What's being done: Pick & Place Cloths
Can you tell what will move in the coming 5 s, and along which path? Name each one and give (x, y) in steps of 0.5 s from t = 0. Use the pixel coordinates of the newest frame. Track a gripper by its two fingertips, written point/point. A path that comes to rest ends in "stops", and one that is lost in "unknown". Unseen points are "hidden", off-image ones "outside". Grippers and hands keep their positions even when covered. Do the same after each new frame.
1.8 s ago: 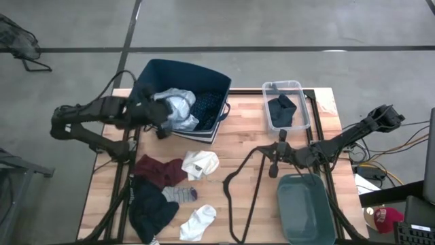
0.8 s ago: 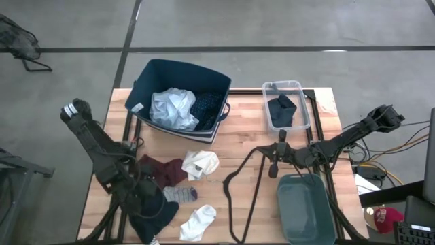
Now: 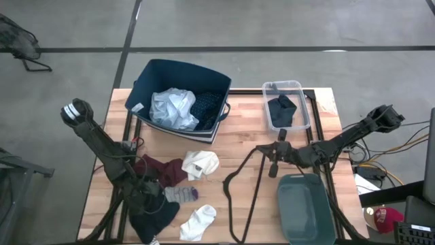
navy underwear: (152, 209) (162, 214) (183, 201) (194, 176) (201, 167) (203, 167) (205, 166) (224, 168) (246, 165) (259, 155) (275, 138)
gray striped sock: (181, 195) (184, 195) (188, 191) (192, 190) stops
robot's left gripper: (156, 198)/(153, 205) (168, 205)/(167, 206) (184, 185)/(184, 186) (195, 155)/(195, 156) (200, 147)/(200, 148) (209, 157)/(209, 158) (205, 160)/(204, 167) (188, 154)/(186, 165) (185, 158)/(183, 168) (185, 160)/(183, 170) (186, 168)/(183, 178)
robot's right gripper: (255, 147)/(255, 147) (255, 146)/(255, 146) (246, 148)/(246, 148) (226, 161)/(228, 154) (210, 174)/(213, 158) (197, 175)/(200, 160) (203, 160)/(203, 160) (222, 166)/(222, 166) (255, 167)/(256, 167) (271, 146)/(271, 145) (279, 130)/(279, 130)

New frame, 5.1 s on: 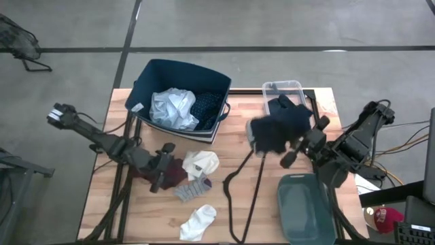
navy underwear: (279, 129) (290, 102) (293, 95) (291, 100) (288, 103) (285, 105) (283, 107) stops
maroon underwear: (160, 171) (160, 171) (160, 171) (160, 171) (160, 171) (160, 171) (160, 171) (160, 171) (164, 170) (174, 171) (185, 173)
robot's left gripper: (185, 170)/(182, 180) (177, 175)/(173, 184) (178, 168)/(175, 177) (176, 168)/(174, 177) (177, 168)/(174, 176) (177, 168)/(175, 176) (177, 160)/(177, 168) (169, 162)/(170, 170) (168, 162)/(170, 170) (172, 166)/(172, 166) (183, 170)/(183, 170)
robot's right gripper: (282, 123)/(282, 123) (291, 90)/(291, 89) (289, 79)/(289, 79) (290, 93)/(290, 93) (286, 101)/(287, 100) (275, 100)/(286, 96) (270, 97)/(282, 94) (257, 107)/(266, 102) (252, 116)/(259, 110) (244, 136)/(249, 126) (241, 150)/(243, 140)

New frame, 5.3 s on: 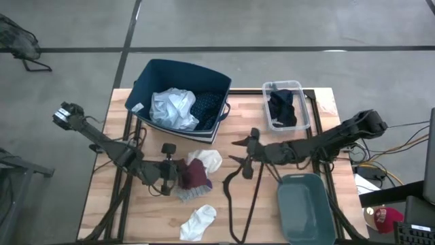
maroon underwear: (192, 175) (193, 176) (194, 177) (197, 176) (208, 162) (220, 148) (252, 118) (282, 92) (280, 96) (282, 101) (283, 106)
robot's left gripper: (188, 170)/(188, 170) (193, 167)/(193, 168) (194, 168)/(194, 168) (194, 167)/(194, 168) (189, 162)/(189, 165) (183, 161)/(182, 163) (181, 163)/(180, 165) stops
robot's right gripper: (228, 156)/(231, 144) (205, 169)/(207, 153) (190, 186)/(189, 171) (191, 184)/(191, 182) (200, 166)/(200, 166) (220, 143)/(220, 143) (259, 110)/(259, 110) (295, 80)/(295, 79) (297, 84)/(297, 84) (294, 98)/(294, 98) (290, 96)/(295, 95)

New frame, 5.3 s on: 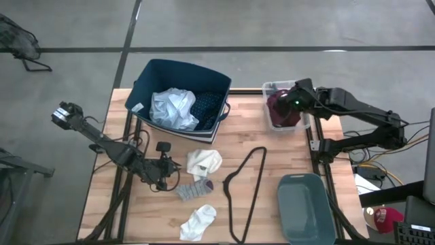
gray striped sock: (194, 190) (194, 190) (194, 190) (196, 190) (199, 190) (202, 189) (202, 182) (203, 180) (214, 179) (223, 178) hidden
robot's left gripper: (181, 165)/(181, 168) (182, 170)/(182, 172) (181, 183)/(180, 188) (181, 184)/(179, 193) (185, 190)/(184, 192) (190, 186)/(190, 187) (192, 177)/(192, 178) (193, 178)/(193, 179) (193, 178)/(193, 180) stops
robot's right gripper: (286, 97)/(296, 94) (274, 110)/(284, 107) (244, 128)/(250, 122) (220, 147)/(225, 137) (206, 156)/(210, 147) (204, 182)/(205, 173) (197, 187)/(199, 176) (197, 182)/(198, 175) (204, 176)/(204, 176) (230, 182)/(230, 182) (279, 197)/(279, 197)

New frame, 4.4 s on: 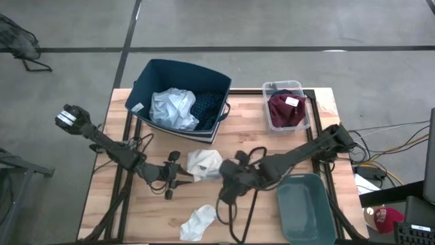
gray striped sock: (223, 178) hidden hidden hidden hidden hidden hidden hidden hidden (293, 203) (293, 203)
white sock with black mark: (203, 163) (203, 163) (203, 163) (203, 163) (203, 163) (203, 163) (204, 163) (208, 163) (211, 164) (209, 167) (209, 171)
robot's left gripper: (193, 176)/(192, 182) (193, 175)/(192, 181) (192, 174)/(191, 180) (193, 170)/(193, 176) (193, 161)/(193, 167) (193, 161)/(193, 169) (196, 161)/(196, 173) (198, 164)/(198, 173) (200, 167)/(200, 169) (201, 171)/(201, 173) (201, 171)/(201, 173)
robot's right gripper: (220, 177)/(220, 177) (272, 196)/(272, 195) (297, 203)/(297, 202) (300, 199)/(304, 197) (297, 200)/(306, 196) (297, 200)/(304, 197) (296, 202)/(300, 199) (290, 195)/(291, 195) (276, 189)/(276, 189) (242, 180)/(242, 179) (227, 174)/(230, 167)

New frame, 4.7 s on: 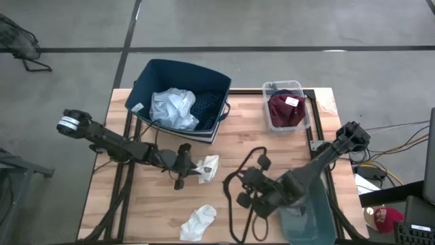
white sock with black mark: (207, 169) (210, 173) (213, 174) (217, 173) (220, 173) (224, 174) (232, 174) (266, 182) (283, 187) hidden hidden
robot's left gripper: (201, 171)/(201, 173) (201, 175)/(200, 177) (204, 175)/(204, 177) (208, 175)/(208, 177) (214, 176)/(214, 178) (213, 174)/(211, 179) (206, 174)/(204, 181) (203, 175)/(202, 183) (202, 175)/(201, 183) (196, 196)/(192, 202) (196, 210)/(192, 216)
robot's right gripper: (236, 174)/(237, 172) (220, 181)/(224, 170) (218, 182)/(223, 166) (216, 186)/(219, 170) (215, 183)/(217, 169) (217, 176)/(217, 175) (231, 175)/(231, 174) (266, 186)/(267, 185) (296, 193)/(297, 193) (287, 192)/(296, 187) (285, 193)/(297, 186)

